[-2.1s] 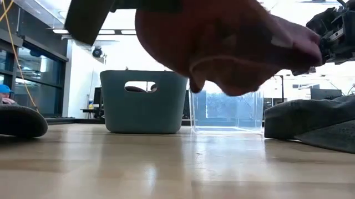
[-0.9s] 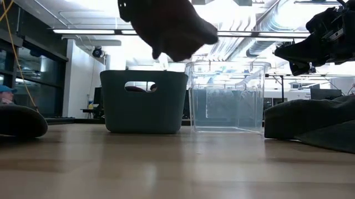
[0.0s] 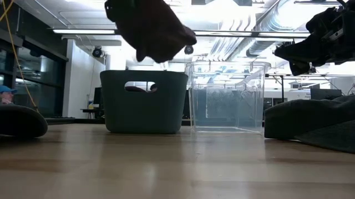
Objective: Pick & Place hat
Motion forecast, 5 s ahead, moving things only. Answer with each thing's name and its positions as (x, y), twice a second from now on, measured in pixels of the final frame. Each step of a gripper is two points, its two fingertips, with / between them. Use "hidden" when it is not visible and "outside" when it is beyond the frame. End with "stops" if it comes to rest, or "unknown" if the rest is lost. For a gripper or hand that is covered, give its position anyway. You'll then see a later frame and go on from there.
maroon cap: (154, 29) (142, 55) (142, 62) (142, 68) (140, 77) (137, 86) (140, 88) (140, 90) (144, 100) (145, 104) (145, 106)
robot's left gripper: (139, 8)/(139, 8) (130, 36)/(130, 36) (130, 43)/(130, 43) (135, 49)/(135, 49) (127, 63)/(127, 63) (130, 72)/(130, 72) (134, 70)/(134, 72) (128, 64)/(127, 66) (138, 40)/(144, 37) (139, 39)/(140, 38) (147, 68)/(147, 68)

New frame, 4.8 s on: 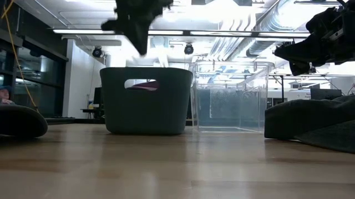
robot's left gripper: (144, 56)/(144, 56) (146, 88)/(146, 88) (142, 93)/(142, 93) (133, 75)/(133, 75) (114, 48)/(114, 48) (57, 48)/(57, 48) outside outside outside outside outside

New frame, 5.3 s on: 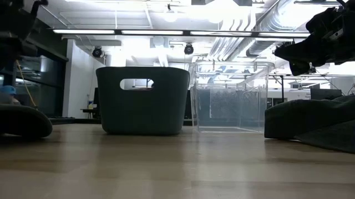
black cap: (18, 119) (16, 119) (14, 119) (25, 103) (45, 77) (65, 51) (89, 30) (115, 14) (147, 15) (151, 17) (158, 23)
robot's left gripper: outside outside outside outside (22, 73)/(22, 73) (57, 45)/(57, 45) (82, 18)/(82, 18) (127, 2)/(127, 2) (147, 9)/(147, 9) (148, 6)/(148, 6) (153, 20)/(153, 20)
robot's right gripper: (275, 50)/(275, 50) (275, 50)/(275, 50) (275, 50)/(275, 50) (275, 50)/(275, 50) (275, 50)/(275, 50) (275, 50)/(275, 50) (275, 51)/(275, 51) (275, 50)/(275, 50) (278, 44)/(273, 46) (258, 1)/outside (237, 8)/outside

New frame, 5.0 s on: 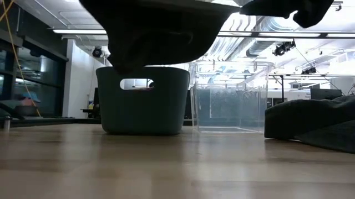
black cap: (158, 23) (162, 4) (160, 0) (169, 0) (168, 0) (168, 0) (173, 1) (183, 3) (189, 3) (189, 0) (191, 1)
robot's left gripper: (153, 20)/(153, 20) outside outside outside outside outside outside outside outside outside outside
robot's right gripper: (237, 8)/outside outside outside outside outside outside outside outside outside outside outside

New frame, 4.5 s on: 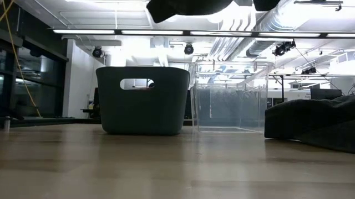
black cap: (189, 0) (191, 1) (192, 3) (194, 6) (197, 9) (202, 12) (208, 13) (214, 23) (221, 46) (223, 65) (225, 75)
robot's left gripper: outside outside outside (177, 2)/outside outside outside (101, 25)/(108, 12) (94, 50)/(99, 30) (94, 74)/(97, 55) (94, 78)/(99, 61) (99, 84)/(98, 65)
robot's right gripper: outside outside outside outside outside outside outside outside (218, 38)/(218, 38) (221, 54)/(221, 54) (220, 68)/(220, 68)

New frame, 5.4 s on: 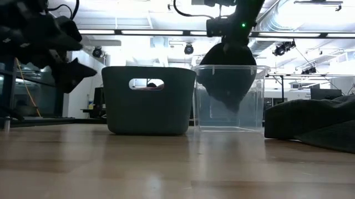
black cap: (227, 76) (228, 78) (229, 80) (227, 85) (221, 92) (217, 98) (217, 98) (217, 99) stops
robot's left gripper: (94, 70)/(82, 46) (96, 83)/(87, 66) (94, 88)/(85, 72) stops
robot's right gripper: (223, 67)/(223, 67) (226, 68)/(226, 68) (228, 75)/(228, 75) (226, 75)/(225, 74) (225, 71)/(224, 68) (222, 50)/(222, 48) (220, 51)/(220, 51) (218, 65)/(218, 65) (218, 76)/(218, 76) (219, 75)/(219, 75) (224, 41)/(224, 41)

